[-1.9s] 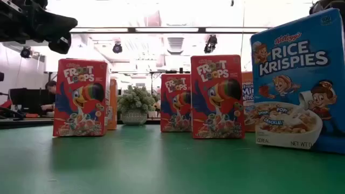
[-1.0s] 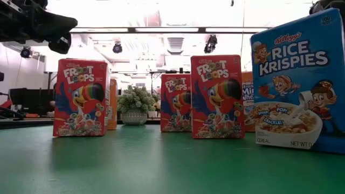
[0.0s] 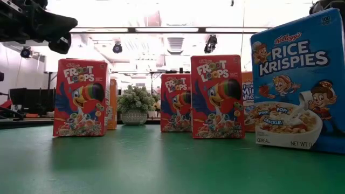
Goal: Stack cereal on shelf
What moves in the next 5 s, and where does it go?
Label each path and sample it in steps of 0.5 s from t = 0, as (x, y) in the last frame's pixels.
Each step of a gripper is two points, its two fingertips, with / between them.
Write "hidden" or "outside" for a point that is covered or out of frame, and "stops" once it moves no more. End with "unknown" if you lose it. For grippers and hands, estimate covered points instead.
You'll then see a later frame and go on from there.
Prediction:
robot's left gripper: (76, 23)/(76, 23) (76, 23)/(76, 23) (76, 23)/(76, 23) (76, 23)/(76, 23) (76, 23)/(76, 23) (76, 23)/(76, 23) (76, 23)/(76, 23) (76, 23)/(76, 23) (76, 23)/(76, 23) (76, 23)/(76, 23) (80, 9)/(80, 9)
robot's right gripper: (268, 47)/(268, 47) (268, 47)/(268, 47) (268, 47)/(268, 47) (268, 47)/(268, 47) (268, 47)/(268, 47) (268, 47)/(268, 47) (268, 47)/(268, 47) (268, 47)/(268, 47) (268, 46)/(268, 47) (268, 46)/(268, 47) (267, 27)/(267, 27)

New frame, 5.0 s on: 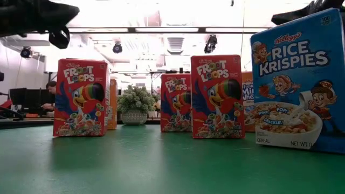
orange Mini-Wheats cereal box: (249, 102) (249, 102) (249, 102) (249, 102) (249, 102) (249, 102) (249, 102) (249, 102) (249, 102) (237, 71) (215, 38)
robot's left gripper: (80, 9)/(80, 9) outside outside outside outside outside stops
robot's right gripper: (267, 27)/(267, 27) (250, 17)/(250, 17) (252, 21)/(252, 22) (247, 23)/(247, 23) (246, 39)/(246, 40) (243, 41)/(243, 47) (249, 57)/(246, 63) (255, 80)/(252, 82) (253, 80)/(251, 81) (247, 70)/(246, 72) (217, 20)/(218, 24)

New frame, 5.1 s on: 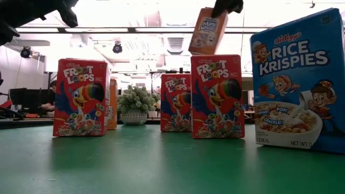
orange Mini-Wheats cereal box: (208, 32) (209, 54) (206, 67) (206, 67) (206, 67) (206, 67) (206, 67) (206, 67) (204, 67) (202, 68) (200, 69)
robot's right gripper: (213, 19)/(215, 23) (212, 43)/(213, 44) (208, 55)/(209, 55) (206, 36)/(209, 38) (204, 21)/(204, 21) (209, 52)/(209, 52) (212, 70)/(212, 70) (216, 72)/(216, 72) (215, 77)/(215, 77) (211, 79)/(211, 79) (205, 75)/(205, 75)

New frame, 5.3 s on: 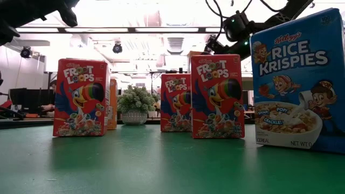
robot's left gripper: outside outside outside outside outside outside (129, 12)/(129, 12) (108, 45)/(108, 43) (107, 64)/(105, 62) (102, 87)/(100, 88) (103, 88)/(101, 89)
robot's right gripper: (199, 76)/(199, 76) (197, 81)/(197, 81) (202, 79)/(202, 79) (202, 78)/(202, 78) (196, 74)/(196, 74) (209, 43)/(209, 43) (226, 25)/(226, 25) (233, 15)/(233, 15) (234, 21)/(234, 21) stops

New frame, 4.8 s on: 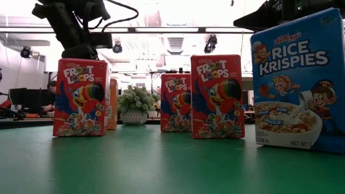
orange Mini-Wheats cereal box: (102, 104) (105, 99) (130, 66) (170, 34) (197, 37) (201, 52) (197, 63) stops
robot's left gripper: (102, 89)/(100, 91) (103, 87)/(102, 88) (118, 57)/(118, 56) (165, 15)/(166, 13) (190, 29)/(194, 28) (194, 42)/(198, 41) (194, 46)/(200, 46) (192, 40)/(196, 40) (185, 35)/(187, 34) (182, 42)/(183, 42) (186, 57)/(186, 57)
robot's right gripper: (234, 23)/(234, 23) (234, 23)/(234, 23) (234, 23)/(234, 23) (236, 19)/(236, 19) (239, 17)/(239, 17) (239, 19)/(239, 19) (239, 21)/(239, 21) (239, 21)/(239, 21) (239, 21)/(239, 21) (238, 24)/(238, 24) (238, 24)/(238, 24)

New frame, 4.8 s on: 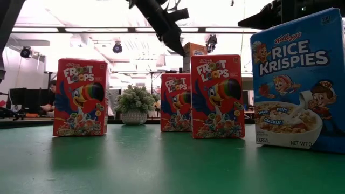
orange Mini-Wheats cereal box: (195, 64) (199, 66) (202, 66) stops
robot's left gripper: (184, 55)/(184, 55) (188, 59)/(188, 59) (188, 58)/(188, 58) (201, 47)/(201, 47) (202, 51)/(202, 51) (205, 55)/(205, 55) (204, 49)/(204, 49) (185, 49)/(185, 49) (189, 56)/(189, 56) (192, 55)/(192, 55) (202, 50)/(202, 50)

